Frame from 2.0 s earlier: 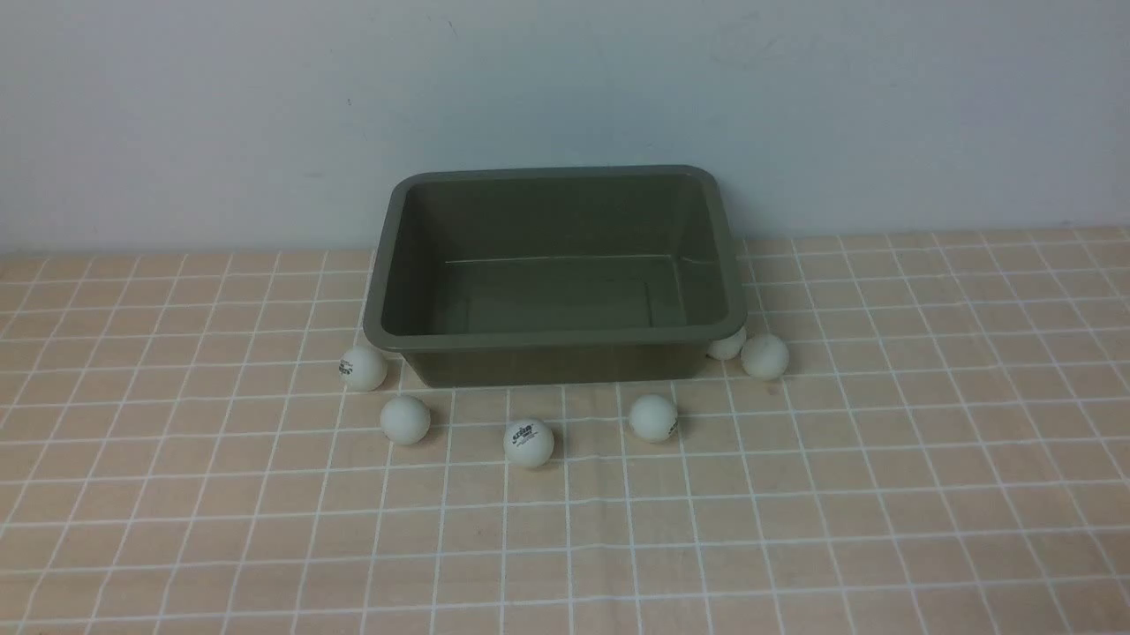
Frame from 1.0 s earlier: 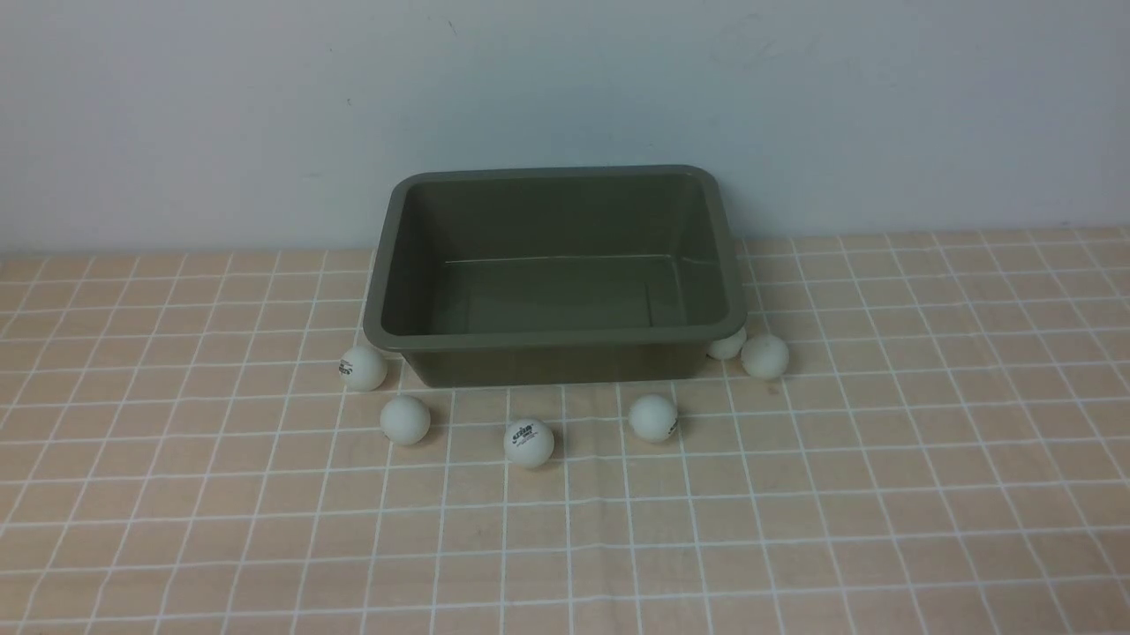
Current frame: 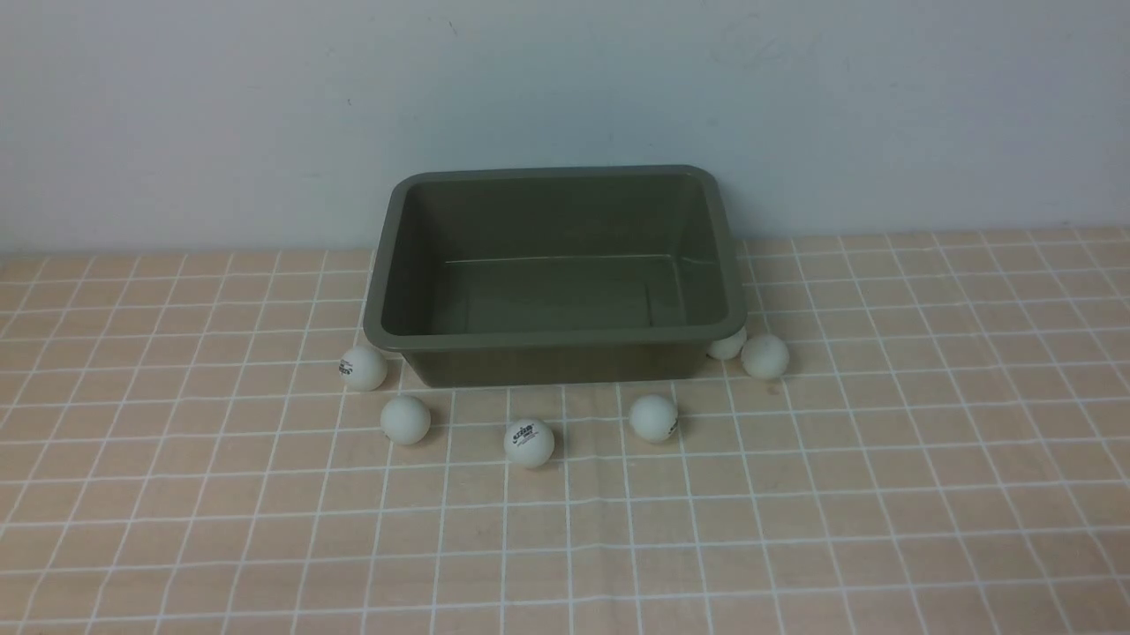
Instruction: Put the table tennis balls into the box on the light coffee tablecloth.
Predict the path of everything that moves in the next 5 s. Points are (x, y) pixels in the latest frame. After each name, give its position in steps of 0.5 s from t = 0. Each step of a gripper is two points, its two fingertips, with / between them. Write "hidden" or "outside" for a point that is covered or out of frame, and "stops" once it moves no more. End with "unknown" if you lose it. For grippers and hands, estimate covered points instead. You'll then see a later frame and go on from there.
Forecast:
robot's left gripper: outside outside outside outside outside/(27, 573) outside/(28, 534) (88, 518)/(134, 532) (98, 470)/(163, 497) (138, 518)/(198, 549) (142, 528)/(201, 558) (149, 544)/(207, 575)
robot's right gripper: outside outside outside outside outside outside outside (1012, 410)/(1063, 364) (887, 341)/(931, 303) (788, 333)/(819, 305) (765, 367)/(790, 341)

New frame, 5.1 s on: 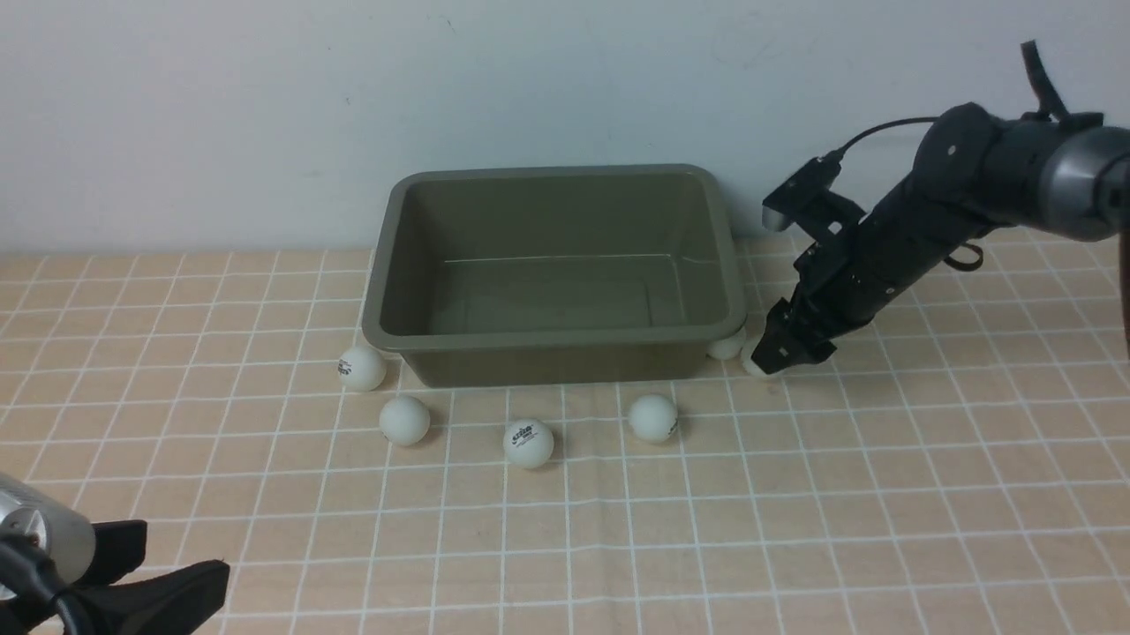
white table tennis ball: (765, 356) hidden (780, 230) (648, 297) (653, 279) (664, 270) (664, 285) (662, 300) (659, 296) (655, 288) (647, 291)
white table tennis ball: (724, 339) (722, 332) hidden (734, 270) (733, 265) (729, 263) hidden hidden hidden hidden hidden
white table tennis ball: (362, 367) (362, 367) (362, 367) (362, 367) (362, 367) (362, 367) (362, 367) (362, 367) (362, 367) (362, 367) (338, 369)
robot's left gripper: (149, 544)/(207, 575) (150, 544)/(208, 575) (150, 544)/(208, 576) (160, 567)/(216, 600) (160, 567)/(216, 603) (159, 563)/(215, 599) (167, 583)/(221, 622) (167, 583)/(221, 622) (166, 584)/(221, 622) (172, 608)/outside (167, 610)/outside
robot's right gripper: (763, 364)/(789, 338) (766, 351)/(790, 329) (688, 174)/(713, 157) (654, 195)/(700, 159) (840, 218)/(858, 174) (755, 278)/(767, 237) (715, 261)/(730, 225) (735, 243)/(735, 243) (778, 232)/(780, 230) (761, 255)/(781, 221) (697, 271)/(718, 239)

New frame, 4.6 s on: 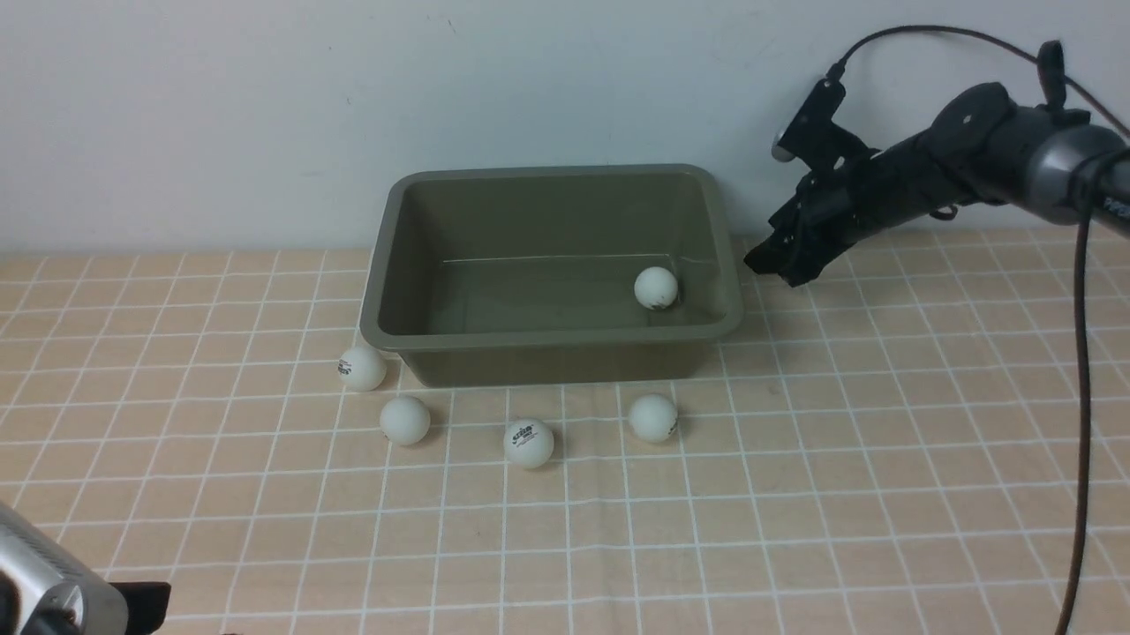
white table tennis ball: (655, 288) (645, 292) (634, 297) (629, 298) (626, 296) (625, 297) (625, 325) hidden hidden hidden hidden
white table tennis ball: hidden hidden hidden (709, 250) (759, 185) (674, 179) (628, 233) (632, 254) stops
white table tennis ball: (362, 367) (330, 370) (298, 374) (288, 377) (304, 379) (322, 376) (340, 374) (345, 376) (346, 376) (348, 374) hidden
olive green plastic box: (551, 275) (536, 275) (522, 275) stops
robot's left gripper: (169, 609)/outside (166, 610)/outside (170, 626)/outside (171, 627)/outside (170, 625)/outside (170, 626)/outside (103, 564)/(166, 574) (123, 355)/(167, 385) (246, 362)/(270, 393) (305, 343)/(328, 367) (335, 352)/(355, 376)
robot's right gripper: (751, 262)/(772, 230) (690, 272)/(711, 239) (696, 259)/(720, 228) (697, 270)/(720, 246) (750, 203)/(774, 177) (634, 199)/(652, 178) (608, 208)/(648, 176) (644, 49)/(685, 8) (673, 57)/(712, 15) (683, 64)/(723, 22) (683, 64)/(723, 22)

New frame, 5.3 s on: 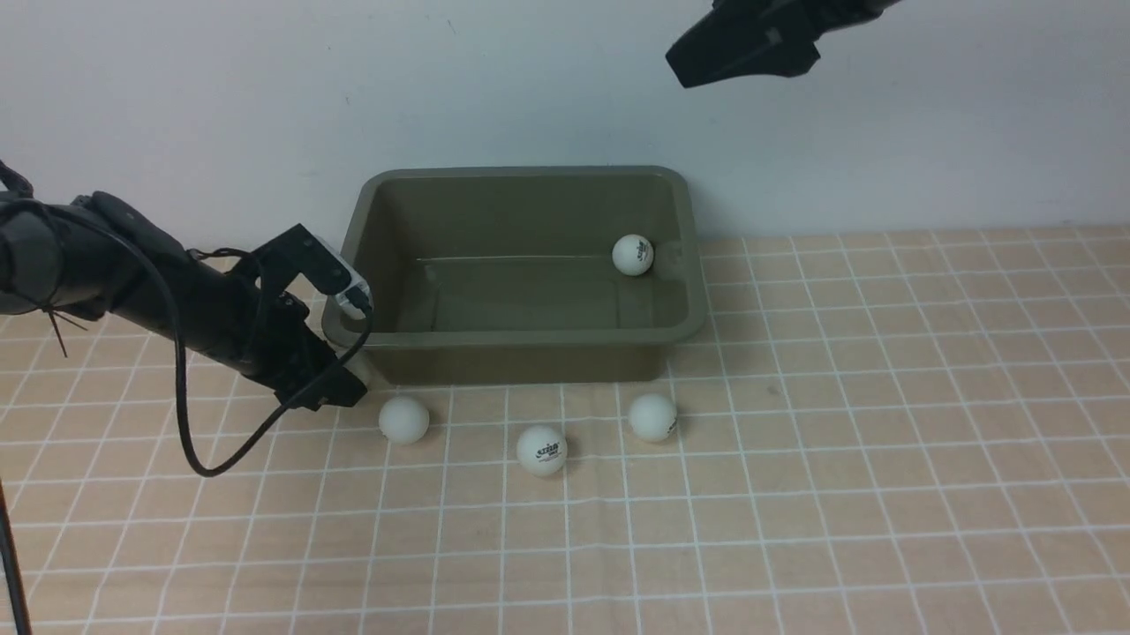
robot's left gripper: (342, 372)/(359, 392) (260, 318)/(277, 336) (397, 239)/(415, 257) (290, 126)/(321, 136) (225, 249)/(238, 250) (324, 444)/(351, 457) (359, 440)/(417, 455) (390, 404)/(441, 415) (397, 402)/(431, 409) (394, 304)/(431, 320) (490, 237)/(529, 256)
robot's right gripper: (683, 63)/(722, 22) (684, 63)/(720, 25) (684, 60)/(720, 22) (685, 60)/(720, 22) (675, 54)/(710, 18) (674, 53)/(709, 17) (662, 36)/(698, 2) (662, 29)/outside (663, 41)/(698, 7) stops

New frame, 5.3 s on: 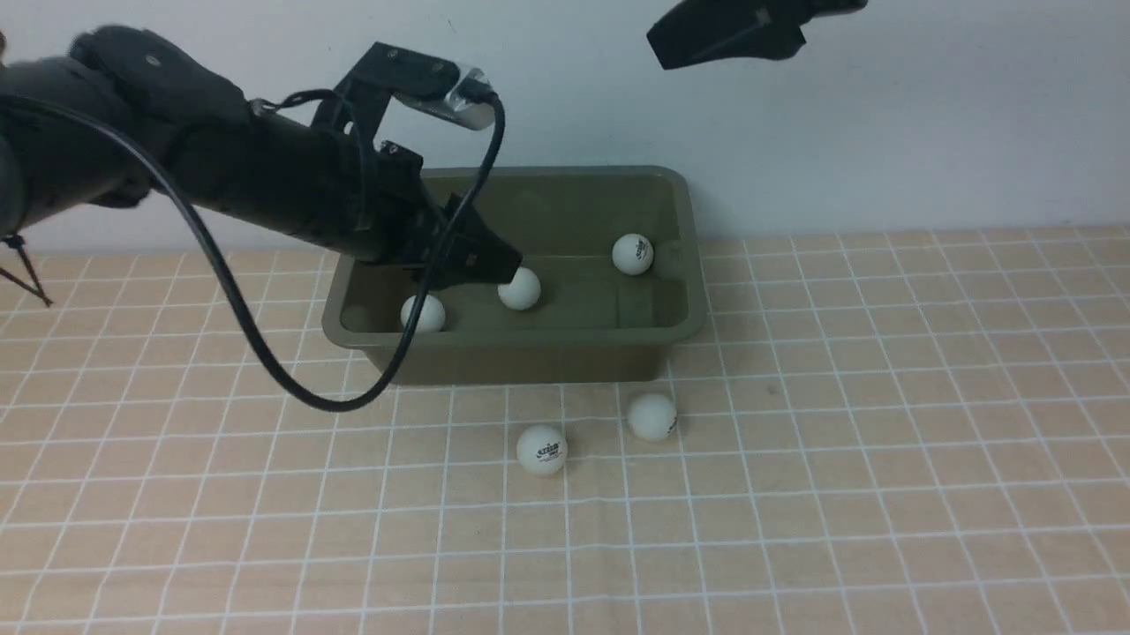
white table tennis ball: (517, 288) (523, 266) (535, 261) (568, 260) (583, 258) (567, 260) (556, 261) (560, 261) (567, 261) stops
white table tennis ball: (542, 450) (542, 450) (542, 450) hidden hidden hidden (477, 296) (494, 301) (511, 316) stops
robot's left gripper: (480, 253)/(509, 267) (480, 537)/(509, 560) (543, 415)/(576, 433) (539, 407)/(581, 433) (548, 452)/(580, 471) (509, 250)/(542, 268) (480, 188)/(525, 219) (277, 195)/(314, 212) (155, 183)/(195, 197) (192, 181)/(230, 193) (196, 180)/(234, 192)
robot's right gripper: (663, 44)/(697, 10) (664, 45)/(698, 10) (664, 46)/(698, 10) (663, 45)/(697, 9) (665, 46)/(699, 10) (667, 48)/(701, 11) (667, 48)/(701, 12) (693, 165)/(728, 130) (679, 368)/(728, 350) (644, 397)/(699, 385) (643, 410)/(696, 397)

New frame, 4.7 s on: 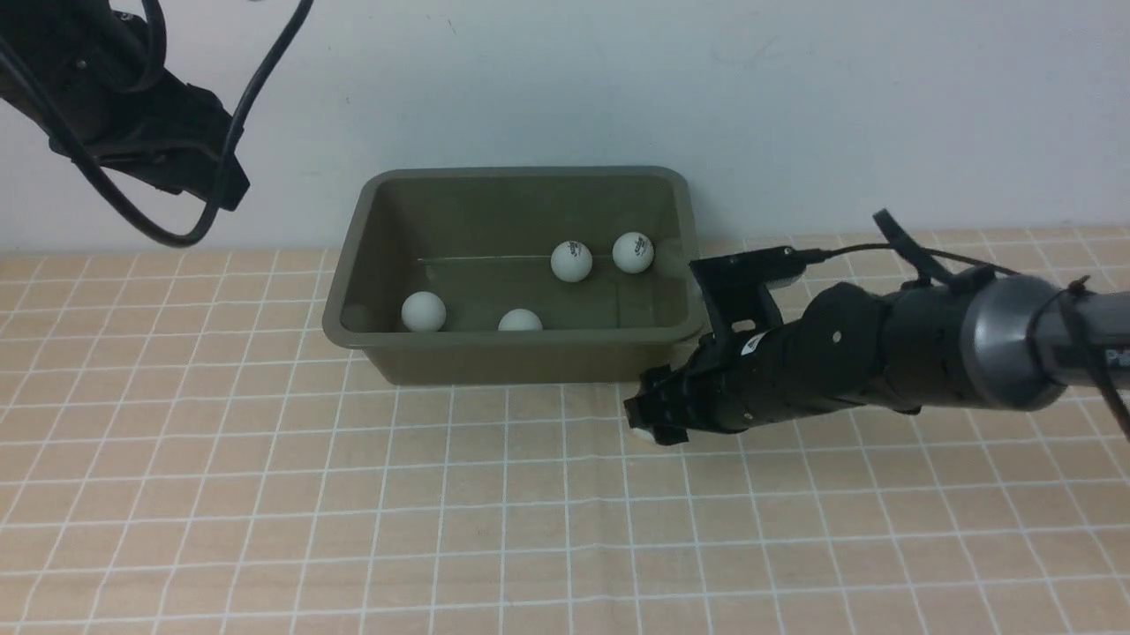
white table tennis ball: (653, 416) hidden hidden (674, 351) (576, 310) (477, 270) (448, 254) (468, 255) (504, 261) (529, 262) (533, 261)
robot's left gripper: (193, 181)/(231, 193) (196, 180)/(234, 192) (196, 180)/(234, 192) (196, 180)/(234, 192) (203, 179)/(240, 190) (241, 172)/(277, 180) (258, 167)/(293, 175) (281, 159)/(314, 165) (292, 154)/(324, 160) (308, 146)/(339, 151) (327, 135)/(357, 140)
robot's right gripper: (644, 413)/(698, 401) (648, 408)/(686, 398) (660, 446)/(695, 431) (679, 328)/(712, 303) (592, 275)/(627, 247) (696, 87)/(754, 39) outside outside (1045, 20)/outside outside outside

